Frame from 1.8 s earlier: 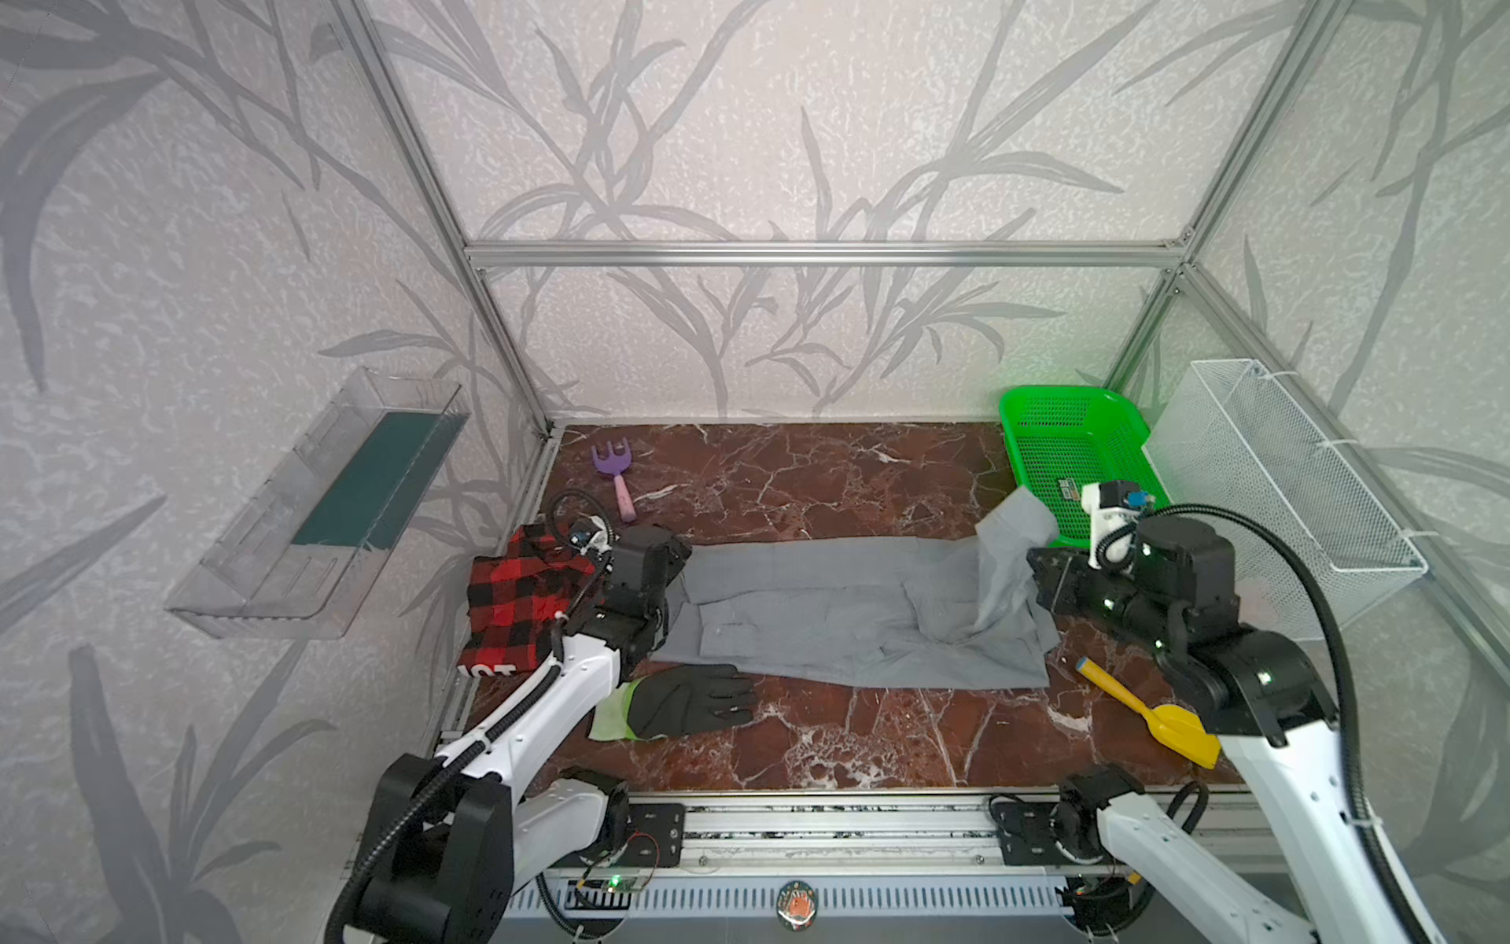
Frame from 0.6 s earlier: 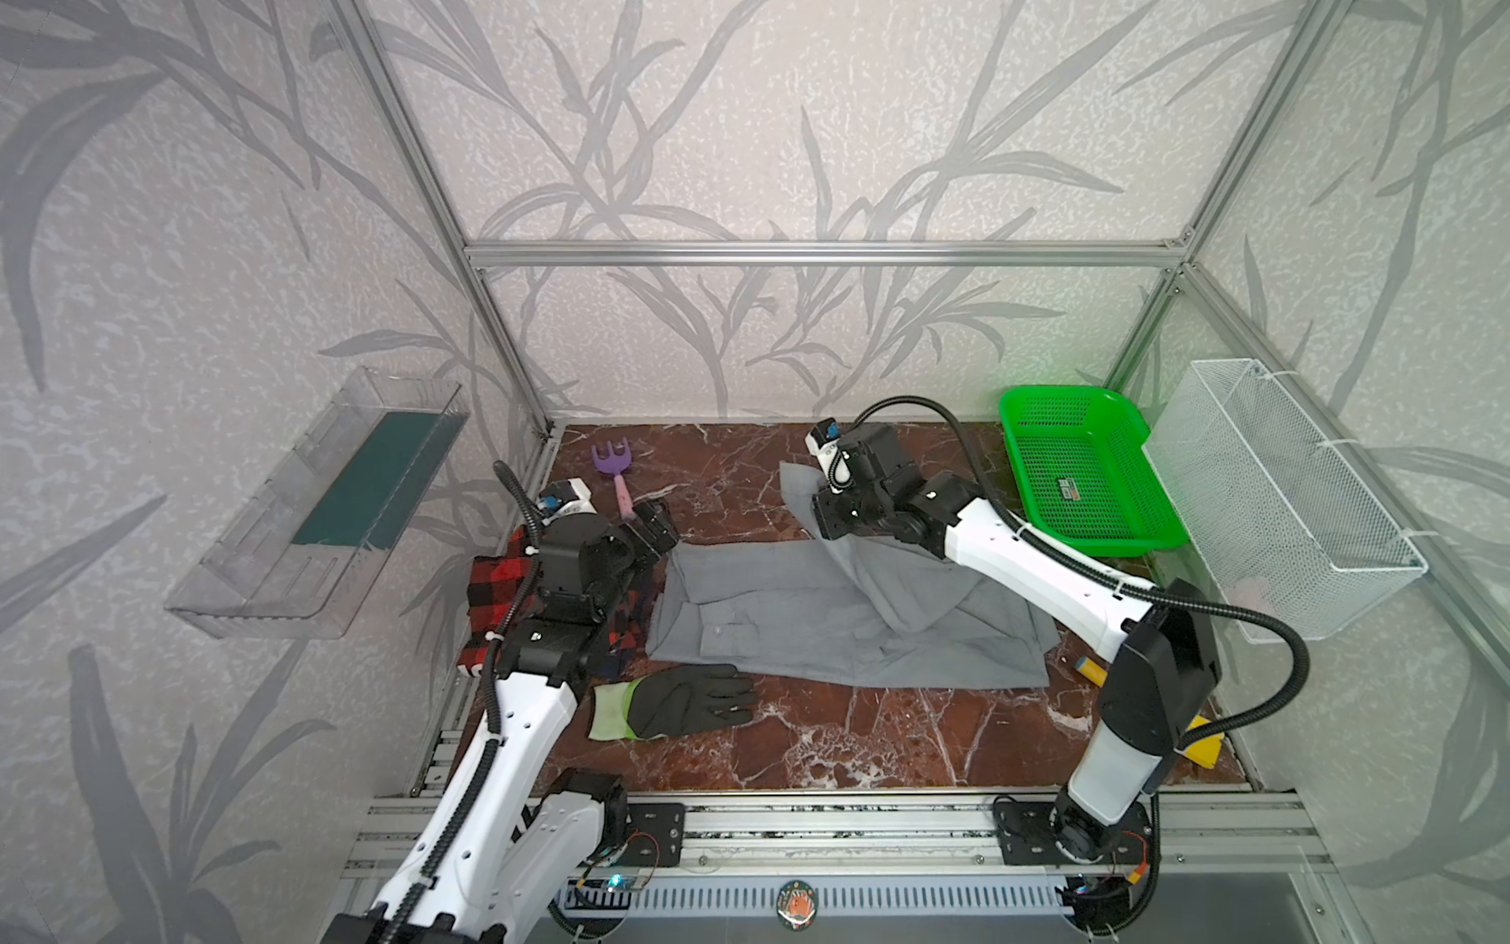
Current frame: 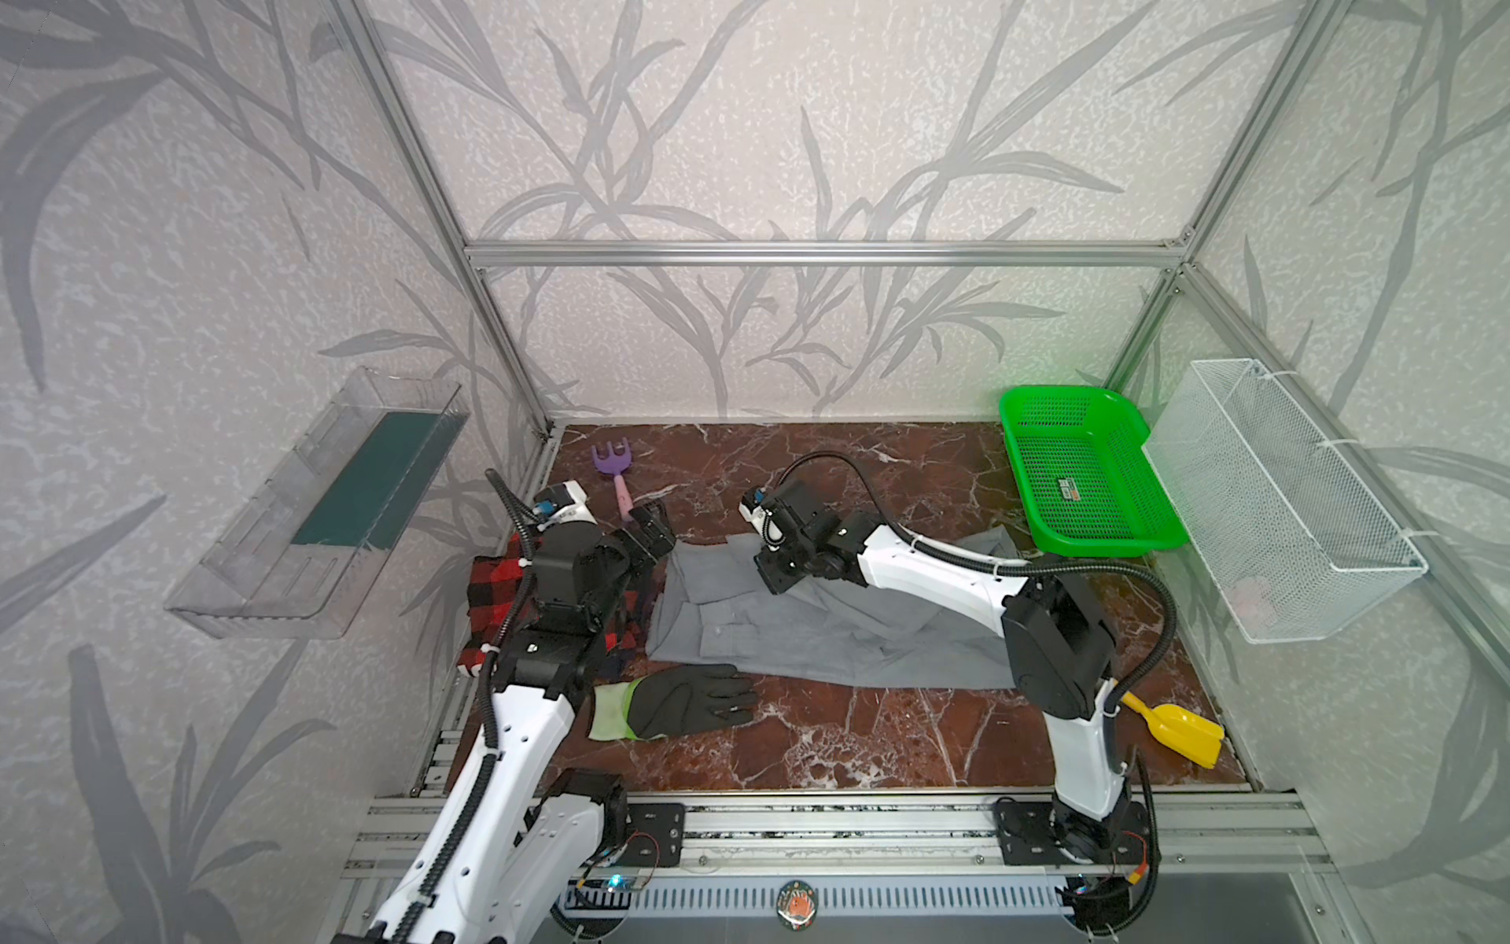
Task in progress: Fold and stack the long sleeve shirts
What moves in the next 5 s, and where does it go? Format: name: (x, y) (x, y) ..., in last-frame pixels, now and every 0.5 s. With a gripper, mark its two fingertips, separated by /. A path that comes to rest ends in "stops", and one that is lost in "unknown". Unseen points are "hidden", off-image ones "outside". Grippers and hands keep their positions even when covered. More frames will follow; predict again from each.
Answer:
grey long sleeve shirt: (852, 614) (852, 614) (852, 614) (852, 614) (852, 614) (852, 614) (844, 594) (837, 569) (835, 549) stops
robot's left gripper: (611, 534)/(656, 505) (611, 535)/(658, 506) (650, 559)/(692, 530) (670, 579)/(715, 551) (664, 582)/(712, 552) (670, 609)/(720, 581) (676, 604)/(726, 580) (687, 599)/(735, 575) (699, 581)/(747, 557) (660, 548)/(709, 520) (648, 550)/(697, 522)
robot's right gripper: (764, 562)/(765, 561) (742, 578)/(761, 567) (870, 513)/(889, 515) (938, 555)/(956, 564) (947, 508)/(971, 518) (931, 624)/(961, 632) (911, 608)/(939, 617) (895, 529)/(919, 537) (911, 521)/(937, 527) (792, 566)/(818, 567) (773, 592)/(792, 593)

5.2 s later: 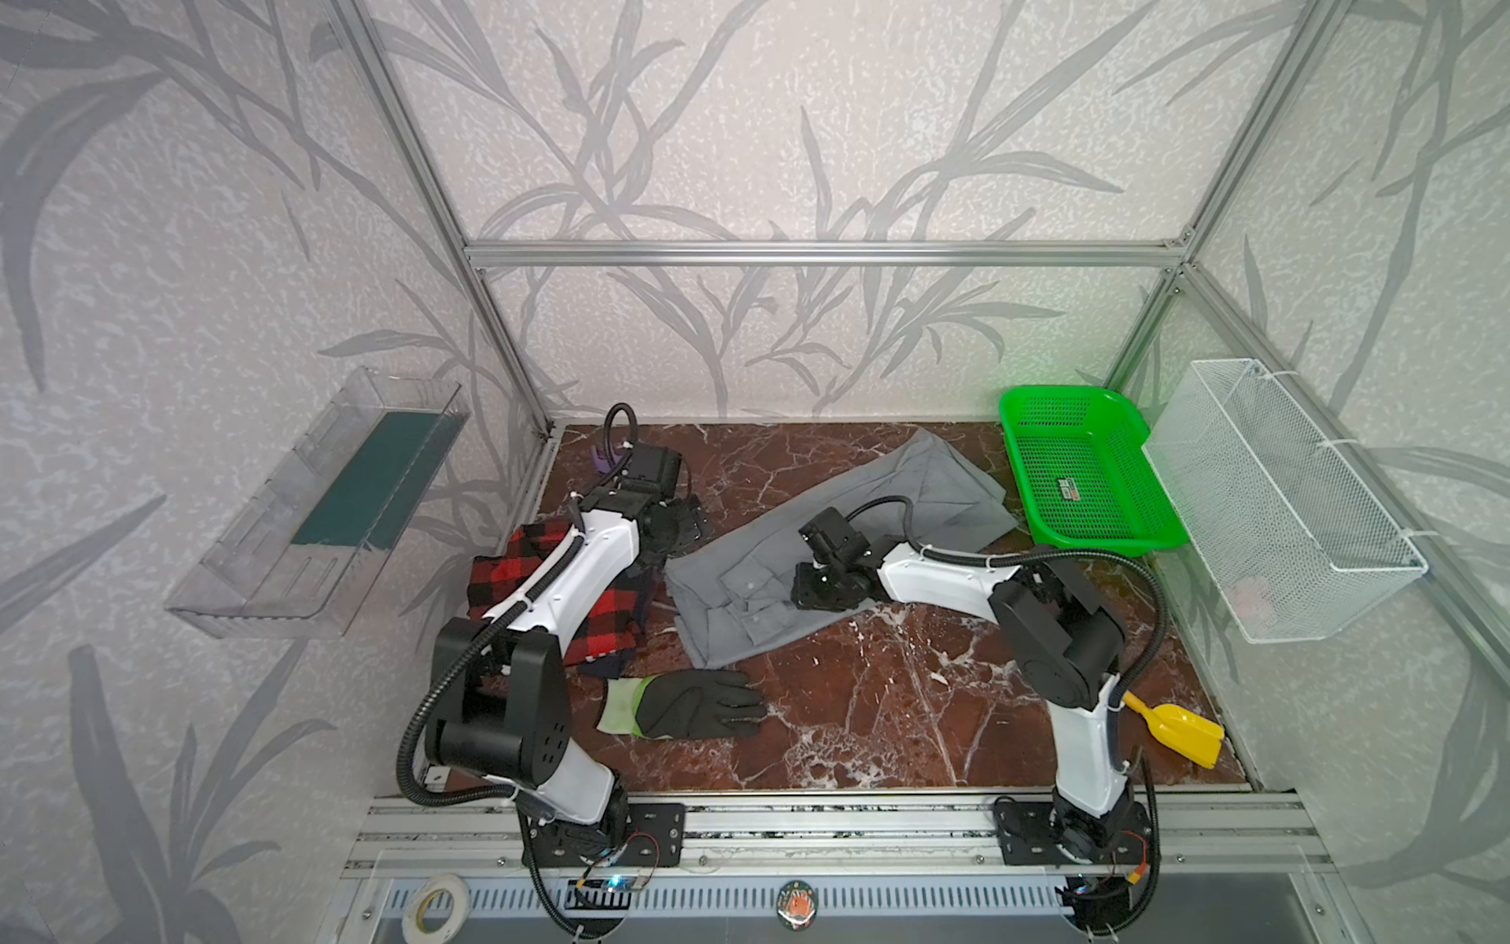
grey long sleeve shirt: (840, 548) (878, 550) (881, 553) (885, 557) (904, 573) (908, 588) (908, 590) (908, 590) (908, 592) (901, 596) (903, 582)
robot's left gripper: (653, 550)/(702, 523) (668, 554)/(715, 527) (675, 564)/(720, 535) (668, 559)/(714, 530) (677, 571)/(722, 541) (728, 630)/(776, 607) (782, 657)/(825, 643) (815, 674)/(836, 667) (826, 680)/(826, 680) (822, 700)/(822, 700) (829, 680)/(829, 680)
robot's right gripper: (795, 594)/(814, 597) (865, 594)/(883, 595) (799, 594)/(819, 589) (785, 663)/(803, 656) (849, 698)/(868, 691) (934, 672)/(964, 669) (937, 699)/(970, 709) (924, 719)/(951, 734) (923, 732)/(930, 736) (943, 733)/(945, 734) (952, 699)/(953, 700)

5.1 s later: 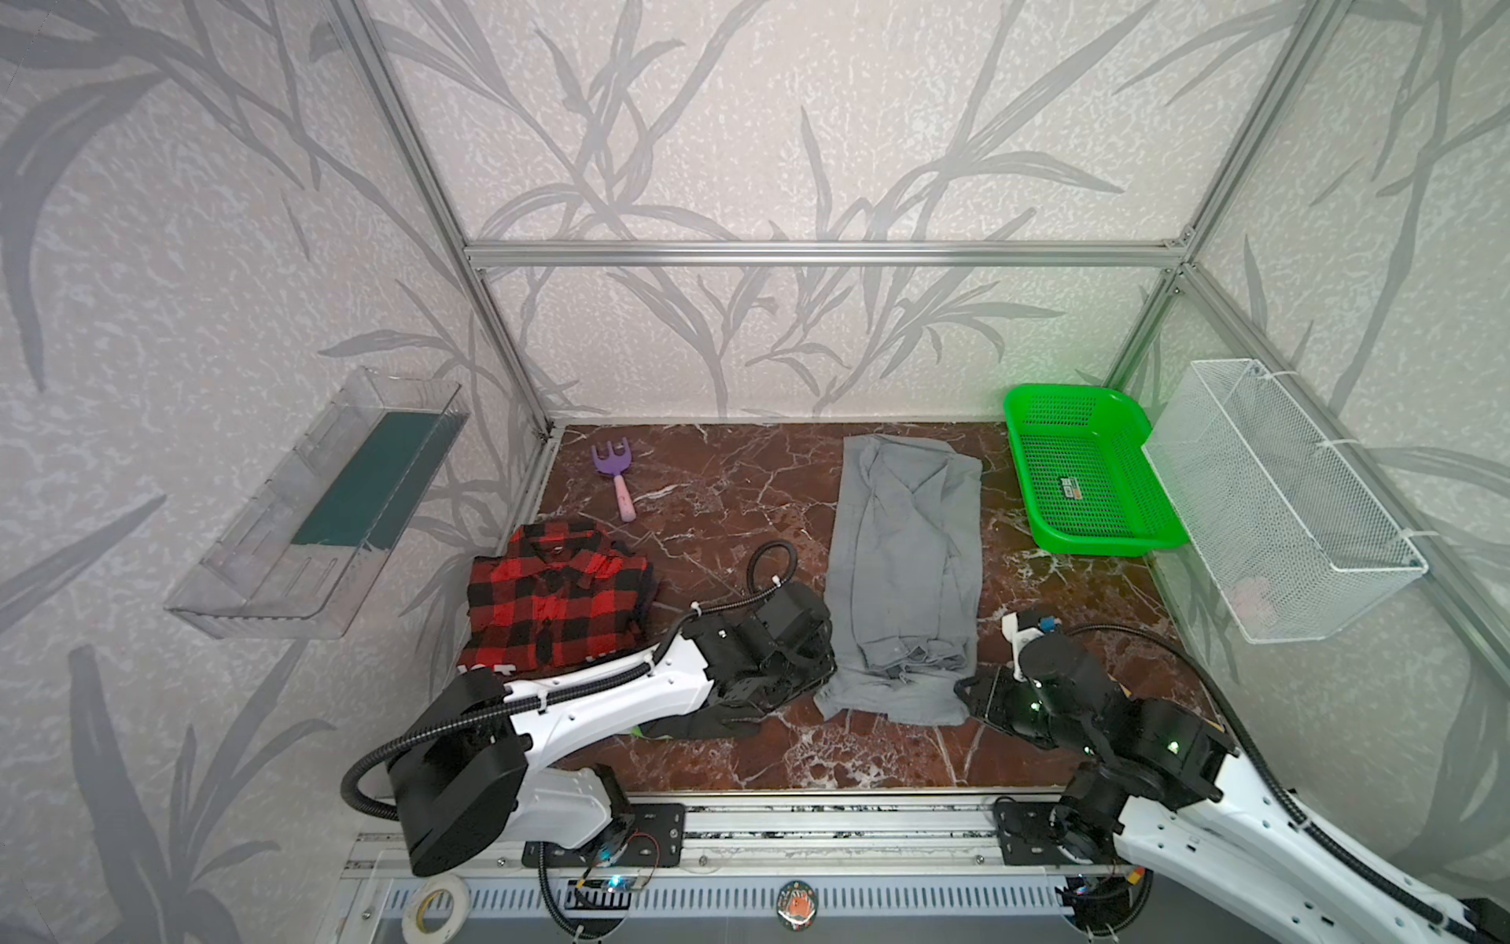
grey long sleeve shirt: (904, 578) (908, 554) (905, 544) (904, 535) (906, 528) stops
robot's left gripper: (832, 669)/(832, 669) (840, 613)/(840, 613) (850, 567)/(850, 567) (856, 544)/(856, 544) (862, 523)/(862, 523) (847, 526)/(861, 518) (830, 520)/(857, 503) (810, 534)/(847, 510) (811, 572)/(845, 553) (831, 557)/(860, 546) (840, 557)/(859, 551)
robot's right gripper: (958, 687)/(959, 687) (965, 645)/(966, 646) (962, 606)/(963, 607) (964, 573)/(965, 574) (961, 558)/(962, 559) (952, 555)/(958, 561) (952, 526)/(971, 542) (954, 519)/(975, 535) (879, 535)/(900, 543) (874, 540)/(896, 545) (894, 530)/(914, 537)

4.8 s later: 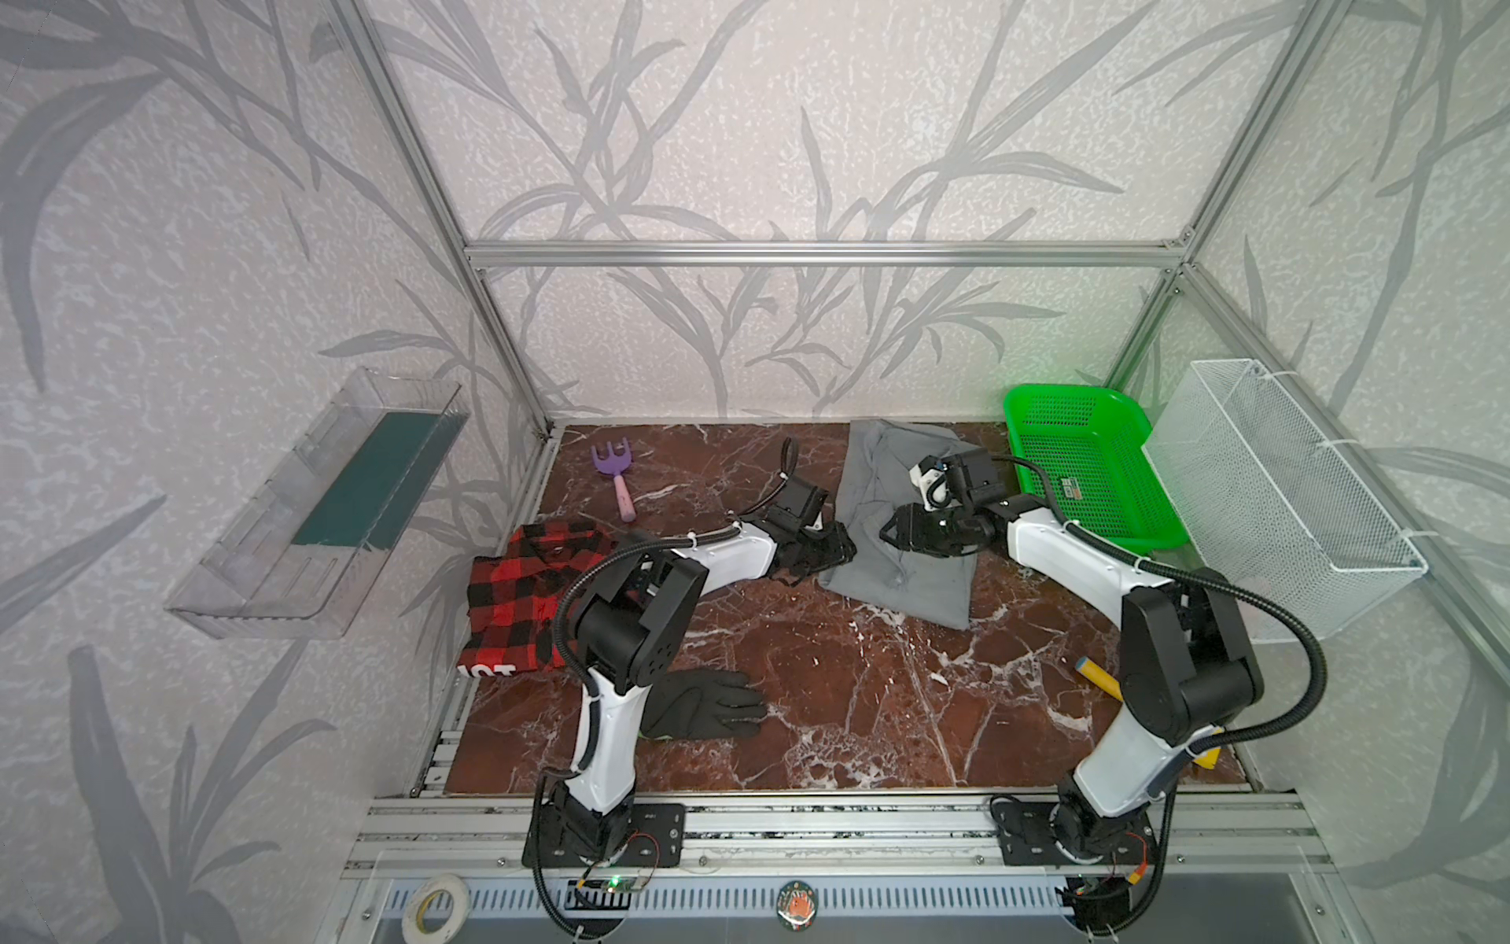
grey long sleeve shirt: (906, 522) (906, 522) (900, 524) (858, 549) stops
robot's left gripper: (836, 554)/(859, 547) (852, 553)/(866, 548) (850, 564)/(850, 564) (804, 603)/(804, 603) (789, 618)/(799, 613) (768, 607)/(779, 601) (751, 607)/(766, 600) (749, 607)/(764, 601) (746, 610)/(765, 602) (761, 626)/(798, 614) (782, 640)/(818, 628)
robot's right gripper: (881, 533)/(903, 538) (899, 523)/(918, 531) (892, 529)/(911, 538) (835, 582)/(855, 585) (817, 613)/(838, 605) (808, 610)/(824, 599) (821, 607)/(827, 603) (836, 592)/(837, 592) (855, 594)/(868, 594) (887, 585)/(923, 588) (906, 630)/(944, 640)

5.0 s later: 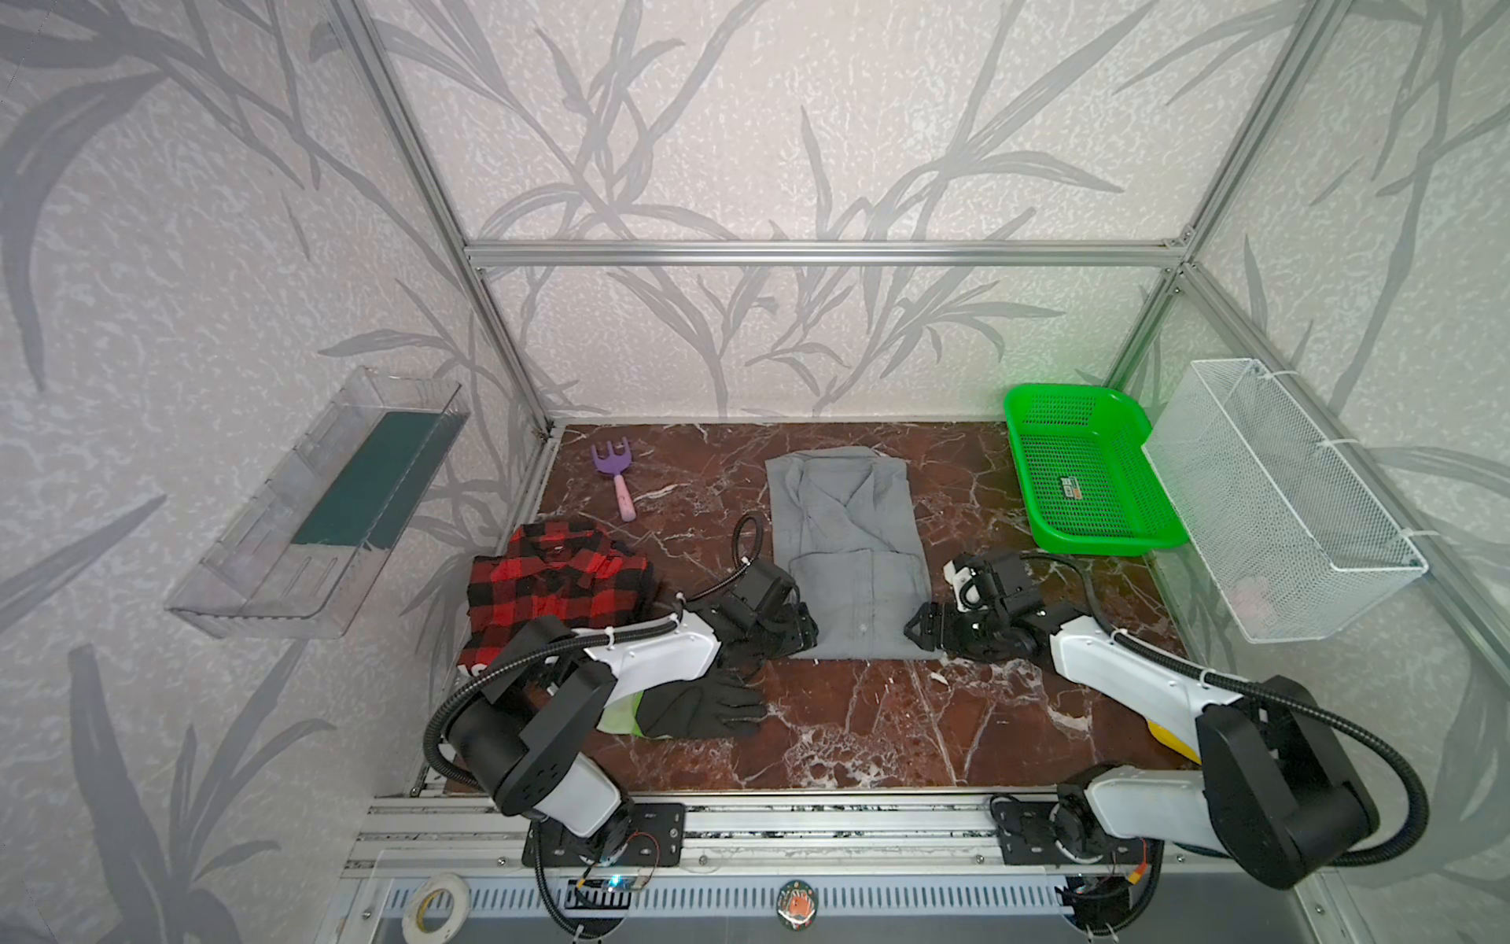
grey long sleeve shirt: (849, 555) (848, 556) (859, 566) (879, 583) (883, 587) (887, 592) (887, 602) (878, 623) (886, 619) (892, 616) (870, 616)
robot's left gripper: (783, 640)/(818, 628) (796, 643)/(823, 633) (783, 621)/(810, 611) (751, 571)/(785, 555) (730, 612)/(769, 595) (747, 645)/(786, 630) (757, 619)/(795, 604) (737, 601)/(775, 585) (760, 643)/(799, 628) (785, 642)/(804, 635) (778, 634)/(778, 634)
robot's right gripper: (906, 632)/(943, 642) (900, 635)/(932, 647) (864, 673)/(891, 679) (836, 688)/(873, 685) (909, 570)/(950, 571) (920, 540)/(944, 543) (931, 591)/(954, 595) (934, 596)/(969, 605) (960, 582)/(999, 592) (969, 596)/(1008, 608) (973, 592)/(1012, 605)

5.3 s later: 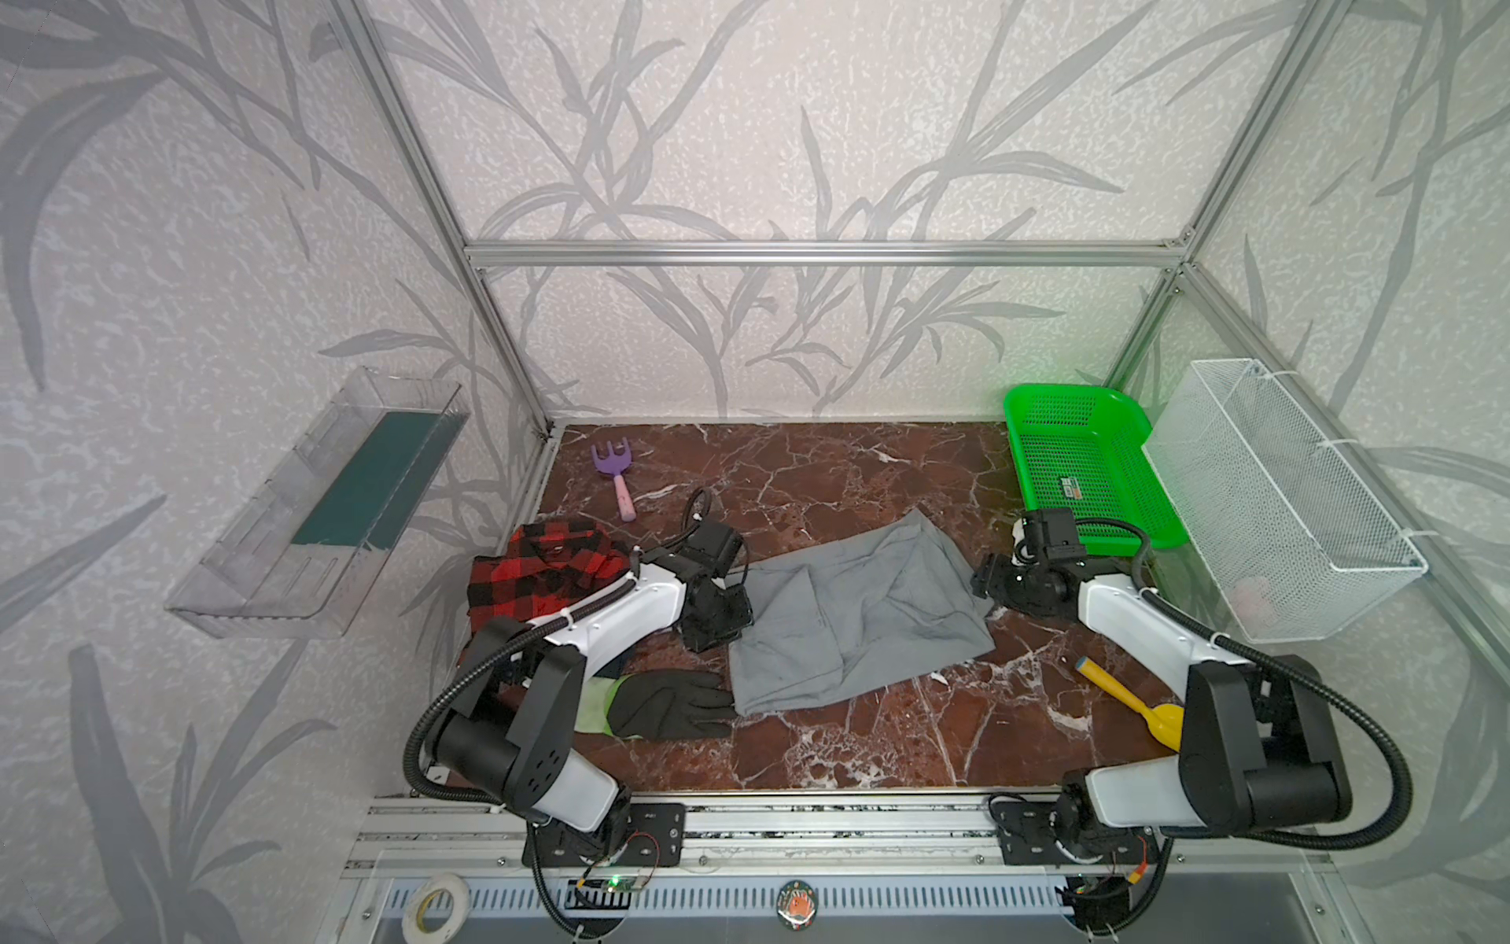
grey long sleeve shirt: (856, 616) (832, 612) (809, 604) (790, 585) (805, 577) (820, 568) (825, 568) (826, 578) (828, 584) stops
robot's left gripper: (742, 631)/(742, 631) (719, 607)/(719, 607) (705, 568)/(706, 568) (707, 536)/(708, 536) (751, 522)/(751, 522) (793, 521)/(793, 521) (816, 541)/(816, 541) (843, 570)/(844, 570) (850, 578)/(855, 580) (841, 574)/(862, 579) (842, 535)/(886, 538)
robot's right gripper: (972, 580)/(1007, 595) (949, 582)/(981, 595) (915, 591)/(945, 601) (884, 607)/(913, 615) (877, 604)/(905, 612) (872, 604)/(900, 612) (870, 605)/(898, 613) (867, 607)/(895, 613) (870, 611)/(898, 619) (884, 626)/(914, 635) (896, 613)/(920, 620)

